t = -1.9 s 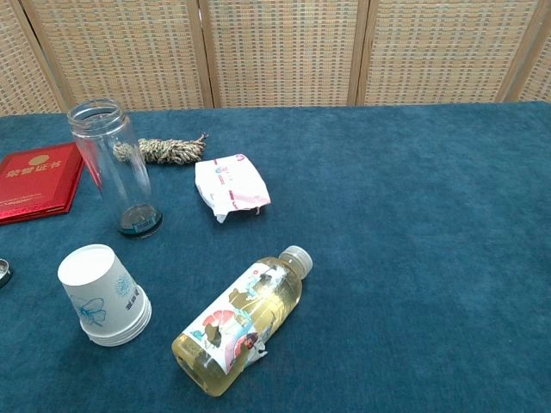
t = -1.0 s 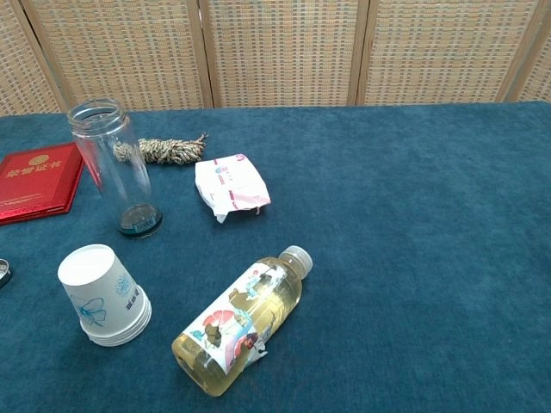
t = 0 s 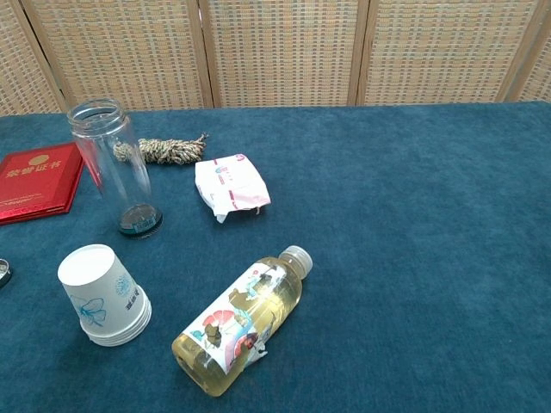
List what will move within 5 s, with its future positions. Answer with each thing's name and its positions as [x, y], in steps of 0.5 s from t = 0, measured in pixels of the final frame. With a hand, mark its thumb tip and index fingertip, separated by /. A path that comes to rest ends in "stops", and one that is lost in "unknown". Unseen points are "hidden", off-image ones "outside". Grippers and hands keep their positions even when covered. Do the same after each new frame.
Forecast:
round metal tea strainer: [1, 274] [1, 274] [1, 274] [1, 274] [1, 274] [1, 274] [1, 274] [1, 274] [1, 274] [0, 270] [0, 248]
black five-fingered robot hand: outside outside [0, 261]/[0, 237] [0, 262]/[0, 242] [0, 262]/[0, 248] [0, 261]/[0, 252] [0, 261]/[0, 256] [0, 261]/[0, 258] [0, 261]/[0, 258] [0, 257]/[0, 253] [0, 233]/[0, 230]

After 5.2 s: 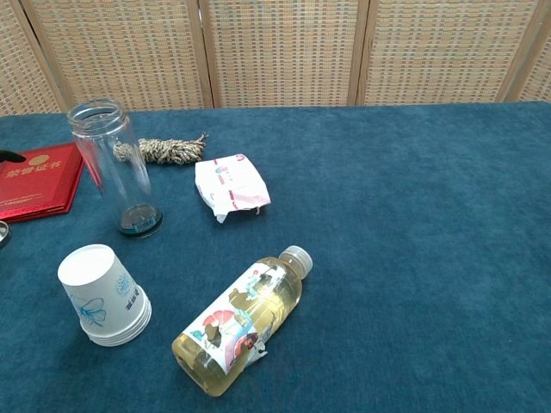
round metal tea strainer: [0, 236] [0, 154] [24, 84] [75, 81] [87, 100] [94, 108] [94, 111] [98, 120] stops
black five-fingered robot hand: [0, 219]/[0, 216] [0, 134]/[0, 130] [20, 67]/[18, 63] [71, 64]/[69, 59] [88, 86]/[87, 82] [94, 94]/[93, 89] [92, 96]/[91, 92] [92, 92]/[114, 80] [92, 89]/[117, 71] [47, 93]/[90, 12] [0, 129]/[9, 51]

